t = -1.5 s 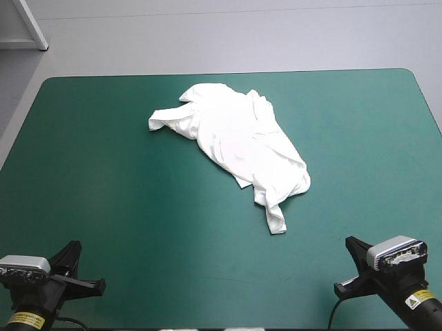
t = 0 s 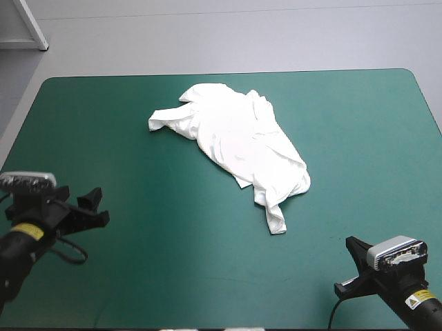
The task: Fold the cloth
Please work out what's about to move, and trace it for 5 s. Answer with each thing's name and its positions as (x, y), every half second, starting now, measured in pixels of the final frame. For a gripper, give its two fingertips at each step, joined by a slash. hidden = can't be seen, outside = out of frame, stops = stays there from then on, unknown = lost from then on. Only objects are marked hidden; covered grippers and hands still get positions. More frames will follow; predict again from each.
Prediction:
white T-shirt: (242, 142) (242, 142) (242, 142) (242, 142) (242, 142) (242, 142) (242, 142) (242, 142) (239, 139) (222, 124) (199, 94)
left gripper: (65, 186)/(99, 188) (97, 163)/(121, 168) (128, 141)/(144, 147) (159, 119)/(166, 128) (163, 122)/(168, 128) (166, 124)/(169, 128) (166, 124)/(170, 128) (166, 124)/(170, 128) (163, 121)/(167, 124) (137, 77)/(140, 80) (54, 8)/(57, 11)
right gripper: (347, 240)/(352, 237) (347, 240)/(352, 237) (347, 240)/(352, 237) (346, 240)/(351, 237) (325, 232)/(338, 225) (303, 227)/(322, 215) (276, 236)/(291, 223) (268, 221)/(278, 216) (271, 187)/(274, 184) (278, 86)/(280, 82) (343, 6)/(347, 4)

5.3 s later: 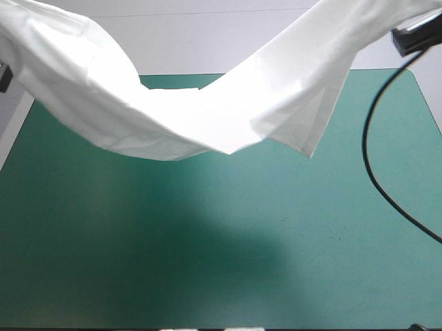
white T-shirt: (207, 86) (197, 188) (214, 191) (222, 191) stops
left gripper: (0, 3)/(0, 7) (16, 18)/(21, 21) (103, 82)/(106, 85) (135, 114)/(142, 119) (133, 128)/(147, 134) (145, 168)/(162, 177) (158, 220)/(171, 233) (149, 223)/(158, 237) (151, 219)/(157, 228) (153, 215)/(156, 219) (153, 214)/(156, 218)
right gripper: (414, 0)/(419, 0) (399, 29)/(404, 24) (356, 95)/(359, 91) (344, 110)/(348, 105) (351, 95)/(359, 86) (356, 88)/(366, 78) (353, 92)/(364, 83) (350, 99)/(361, 89) (349, 117)/(358, 104) (348, 135)/(356, 120) (344, 139)/(348, 122)

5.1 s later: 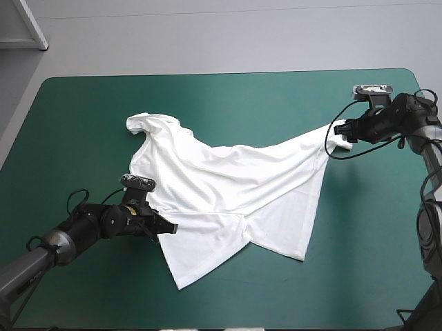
white T-shirt: (224, 190) (224, 190) (232, 182) (240, 174) (238, 179) (233, 186) (228, 193) (228, 190) (228, 187) stops
left gripper: (153, 214)/(156, 218) (153, 214)/(156, 218) (135, 198)/(138, 202) (117, 182)/(121, 186) outside outside outside outside outside (139, 88)/(144, 91) (125, 94)/(135, 97)
right gripper: (343, 139)/(347, 122) (337, 144)/(343, 131) (343, 113)/(348, 105) (350, 82)/(352, 78) outside outside outside outside outside (344, 74)/(349, 69) (346, 51)/(357, 41)

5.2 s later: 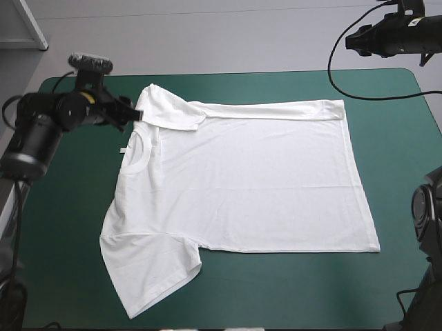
white T-shirt: (227, 187) (227, 187) (227, 187) (227, 187) (216, 185) (172, 182) (145, 181) stops
left gripper: (119, 97)/(131, 101) (112, 179)/(120, 191) (112, 214)/(118, 227) (117, 223)/(121, 230) (94, 207)/(97, 210) (23, 163)/(25, 166) (0, 133)/(3, 136) (16, 103)/(27, 106) (126, 179)/(140, 190) (172, 264)/(179, 289) (172, 276)/(181, 297)
right gripper: (347, 39)/(361, 28) (343, 69)/(359, 56) (341, 81)/(358, 69) (340, 83)/(356, 71) (340, 82)/(357, 70) (338, 81)/(356, 69) stops

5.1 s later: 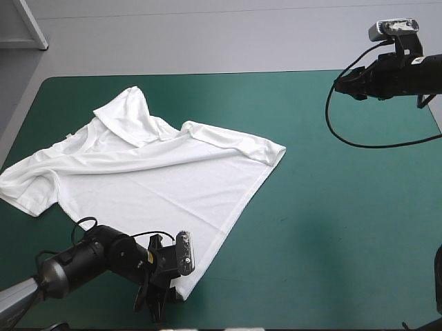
white T-shirt: (144, 181) (144, 181) (144, 181) (142, 178) (139, 174) (139, 174) (140, 172) (142, 165) (158, 116) (174, 67) (205, 85)
left gripper: (171, 279)/(182, 299) (186, 280)/(196, 295) (194, 274)/(197, 278) (179, 254)/(182, 258) (160, 230)/(163, 234) (161, 230)/(164, 234) (164, 223)/(167, 226) (165, 200)/(168, 204) (102, 105)/(105, 107) (38, 10)/(41, 10) outside
right gripper: (337, 81)/(355, 68) (337, 81)/(355, 68) (338, 81)/(355, 69) (317, 103)/(330, 90) (281, 139)/(287, 127) (276, 147)/(279, 140) (273, 136)/(275, 132) (273, 99)/(276, 95) (291, 52)/(294, 50) (309, 5)/(312, 5) outside

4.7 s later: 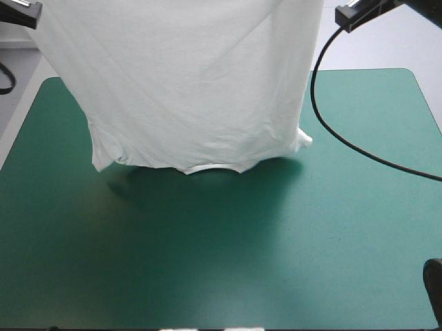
white T-shirt: (183, 66) (214, 96) (215, 134) (203, 56) (204, 39) (221, 92) (236, 136) (244, 147) (247, 150) stops
left gripper: outside outside (100, 0)/(104, 0) outside outside (147, 132)/(150, 135) (137, 177)/(139, 180) (158, 236)/(161, 240) (163, 231)/(170, 238) (177, 226)/(187, 244) (211, 230)/(218, 248)
right gripper: (325, 0)/(328, 0) outside outside outside outside (325, 114)/(327, 111) (346, 178)/(349, 174) (352, 236)/(355, 232) (346, 216)/(356, 202) (369, 169)/(381, 147) (365, 165)/(377, 145)

